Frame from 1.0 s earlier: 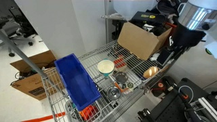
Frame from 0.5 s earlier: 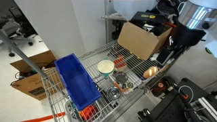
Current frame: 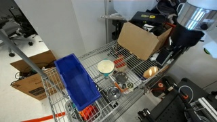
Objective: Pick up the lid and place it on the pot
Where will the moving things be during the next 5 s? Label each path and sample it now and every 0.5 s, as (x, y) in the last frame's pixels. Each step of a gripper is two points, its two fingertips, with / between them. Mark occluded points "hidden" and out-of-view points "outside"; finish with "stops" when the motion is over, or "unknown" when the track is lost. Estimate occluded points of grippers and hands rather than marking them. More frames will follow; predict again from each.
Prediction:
metal pot lid: (114, 93) (114, 93) (114, 93) (114, 93) (114, 93) hidden hidden hidden (111, 84) (116, 73) (120, 72)
gripper: (174, 58)/(160, 66) (155, 63)/(143, 70) (135, 78)/(124, 84) (127, 88)/(116, 95) (120, 88)/(110, 95) (116, 89)/(109, 94) (112, 90)/(110, 91) (112, 88)/(110, 89) (112, 80)/(110, 81) (117, 70)/(114, 71) (121, 69)/(118, 69)

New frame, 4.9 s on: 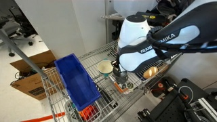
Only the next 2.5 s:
metal pot lid: (120, 71) (121, 75) (122, 77) stops
gripper: (120, 69)/(118, 69) (122, 72)/(120, 72) (122, 74)/(120, 74) (123, 74)/(120, 75) (125, 74)/(117, 76) (129, 75)/(118, 79)

